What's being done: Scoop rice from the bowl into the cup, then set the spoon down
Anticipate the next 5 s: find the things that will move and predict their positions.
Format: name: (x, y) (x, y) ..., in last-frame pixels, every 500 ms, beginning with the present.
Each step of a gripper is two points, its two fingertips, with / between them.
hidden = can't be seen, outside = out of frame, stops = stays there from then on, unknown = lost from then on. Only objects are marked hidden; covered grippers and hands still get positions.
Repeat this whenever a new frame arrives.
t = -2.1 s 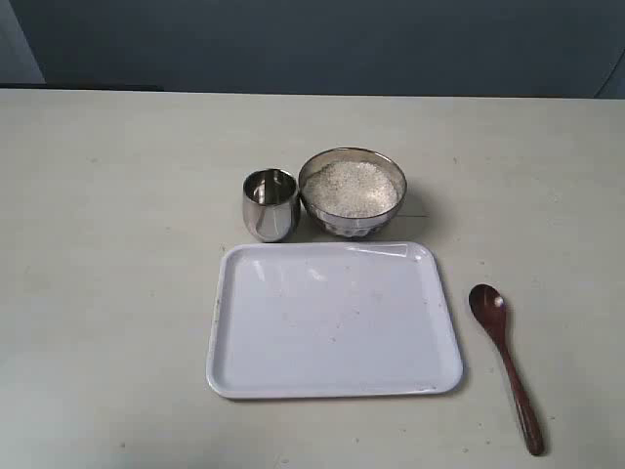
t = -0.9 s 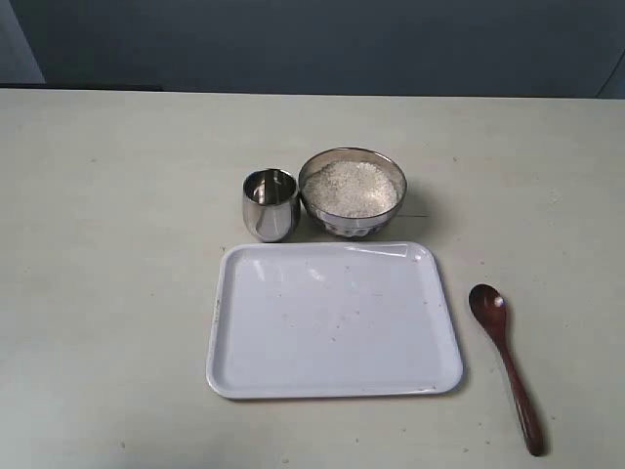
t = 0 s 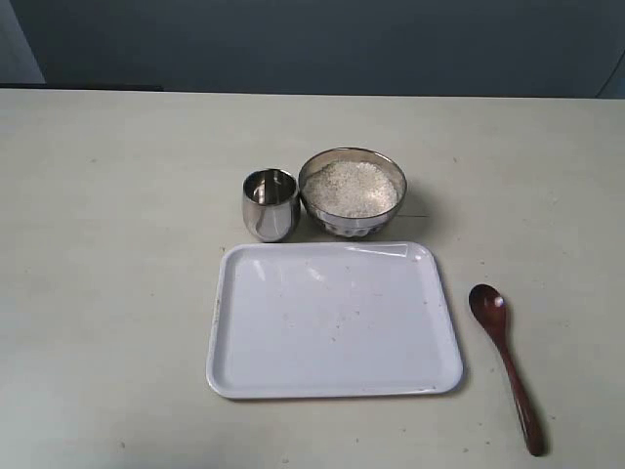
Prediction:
dark wooden spoon: (507, 365) (507, 365) (507, 365) (507, 365) (510, 367) (519, 349) (534, 244) (476, 171) (427, 164) (405, 174) (398, 179)
robot's right gripper: outside (600, 364)/outside (524, 403)/(569, 403) (510, 421)/(553, 417) (514, 415)/(533, 414) (528, 415)/(545, 410) (568, 282)/(580, 268) (520, 173)/(520, 156) (459, 168)/(459, 153) (440, 172)/(439, 157) (438, 184)/(436, 170)

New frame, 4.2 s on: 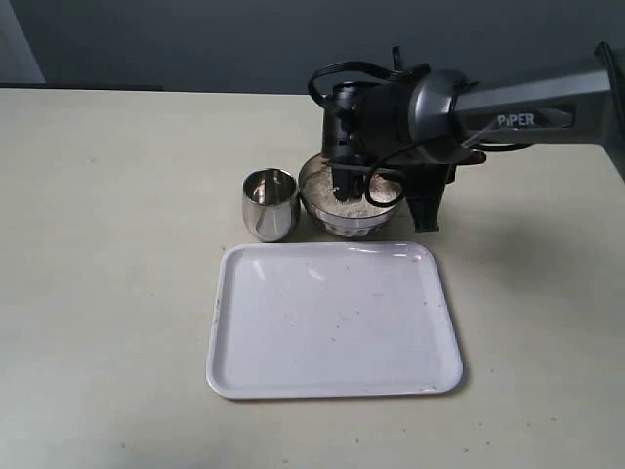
dark wooden spoon: (410, 170) (402, 176) (395, 182) (387, 188) (383, 189) (382, 191) (386, 191) (392, 195) (398, 191) (395, 190) (368, 185)
robot's right gripper: (450, 173)/(449, 157) (438, 184)/(437, 169) (435, 186)/(433, 172) (423, 197)/(422, 183) (430, 206)/(430, 192) (417, 201)/(418, 187) (431, 205)/(432, 191) (430, 219)/(432, 204) (438, 212)/(443, 198) (433, 218)/(438, 204) (403, 212)/(407, 198)

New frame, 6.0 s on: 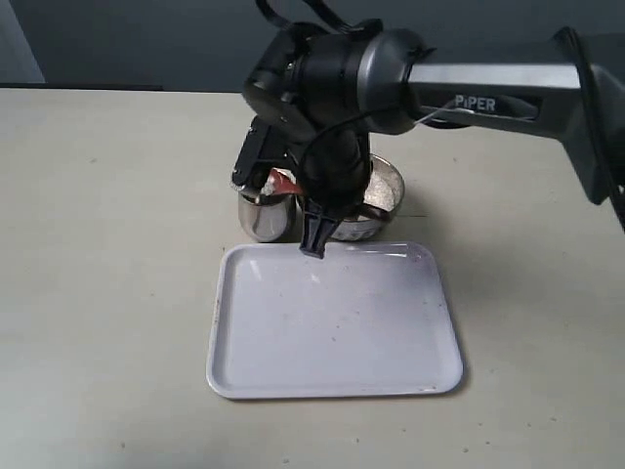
dark wooden spoon: (318, 193) (319, 185) (320, 177) (315, 172) (312, 169) (317, 176) (317, 184) (332, 175) (393, 154) (386, 188) (402, 186)
robot's right gripper: (351, 218)/(356, 204) (359, 197)/(363, 182) (355, 195)/(358, 180) (354, 187)/(358, 172) (346, 184)/(349, 169) (351, 191)/(355, 177) (356, 207)/(360, 192) (355, 211)/(361, 197) (422, 185)/(430, 171) (444, 188)/(447, 173) (453, 190)/(460, 176)

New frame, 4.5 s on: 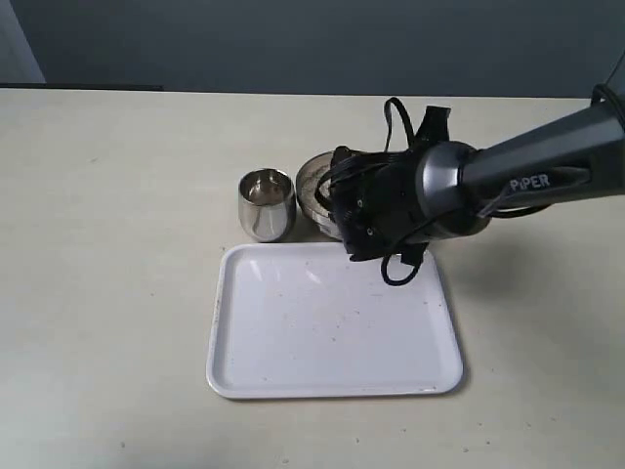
dark wooden spoon: (386, 188) (402, 186) (445, 245) (488, 305) (490, 315) stops
robot's right gripper: (444, 188)/(447, 173) (453, 190)/(460, 176) (518, 255)/(533, 244) (516, 361)/(532, 355) (499, 359)/(515, 355) (489, 356)/(527, 345) (508, 314)/(551, 303) (578, 241)/outside outside outside outside

